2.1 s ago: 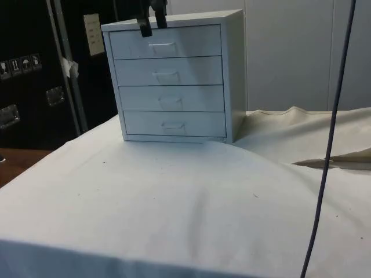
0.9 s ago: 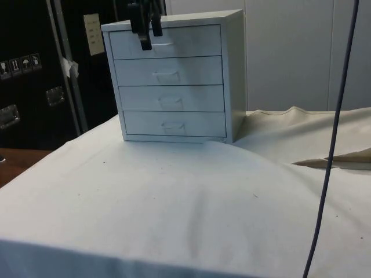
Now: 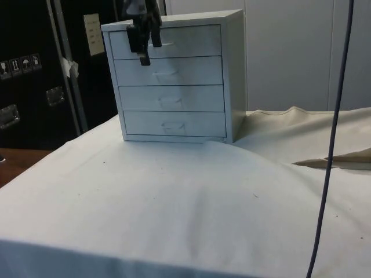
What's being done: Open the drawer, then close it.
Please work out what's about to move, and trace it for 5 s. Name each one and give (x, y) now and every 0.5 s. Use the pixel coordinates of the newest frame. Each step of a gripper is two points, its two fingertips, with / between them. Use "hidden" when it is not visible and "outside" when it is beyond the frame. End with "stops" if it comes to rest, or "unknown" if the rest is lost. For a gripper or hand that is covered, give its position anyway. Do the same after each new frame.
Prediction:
black two-finger gripper: (146, 64)/(158, 46) (147, 67)/(159, 48) (148, 68)/(159, 48) (147, 63)/(158, 43) (150, 60)/(160, 40) (152, 61)/(161, 41) (151, 64)/(161, 43) (154, 64)/(161, 44) (157, 63)/(161, 45) (158, 59)/(161, 50) (156, 57)/(158, 52)

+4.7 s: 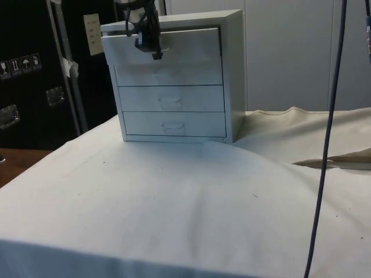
white metal drawer: (162, 47) (159, 47) (157, 47) (154, 48) (152, 50) (150, 51) (152, 58) (154, 63) stops
black two-finger gripper: (158, 58)/(160, 53) (155, 56)/(156, 52) (149, 58)/(151, 54) (144, 60)/(146, 56) (139, 65)/(140, 61) (134, 67)/(136, 63) (132, 72)/(137, 55) (128, 83)/(136, 51) (127, 92)/(136, 59) (129, 97)/(137, 72) (133, 100)/(138, 85)

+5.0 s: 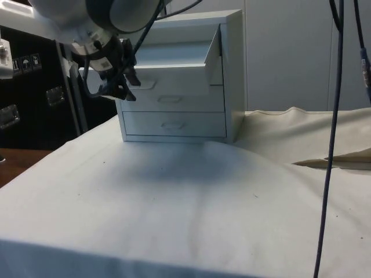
white metal drawer: (154, 63) (154, 63) (154, 63) (154, 62) (154, 59) (154, 57) (155, 54) (157, 49) (159, 46) (162, 44) (165, 42)
black two-finger gripper: (133, 100)/(138, 85) (135, 94)/(138, 86) (136, 88)/(138, 85) (137, 81)/(139, 77) (139, 73)/(140, 69) (139, 70)/(141, 67) (141, 62)/(143, 59) (145, 53)/(147, 50) (150, 45)/(152, 41) (155, 40)/(157, 37) (160, 39)/(161, 35)

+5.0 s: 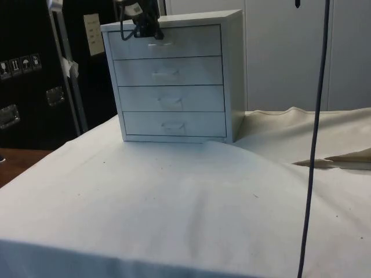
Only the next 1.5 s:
black two-finger gripper: (160, 39)/(161, 35) (156, 43)/(157, 39) (151, 46)/(153, 43) (148, 49)/(150, 46)

